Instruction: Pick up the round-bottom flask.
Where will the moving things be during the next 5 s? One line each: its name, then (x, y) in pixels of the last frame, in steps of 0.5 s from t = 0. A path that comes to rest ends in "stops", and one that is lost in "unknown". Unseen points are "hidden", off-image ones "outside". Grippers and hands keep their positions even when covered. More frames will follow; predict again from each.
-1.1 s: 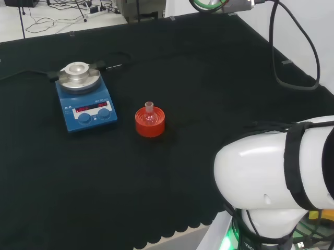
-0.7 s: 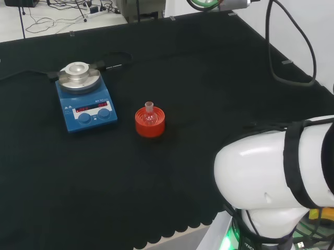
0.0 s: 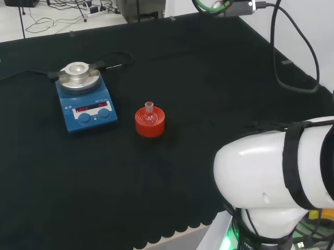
robot's hand: outside outside (186, 29) (176, 51) (167, 77) (158, 89) (155, 95) (149, 103) (150, 104) (149, 106) (150, 108)

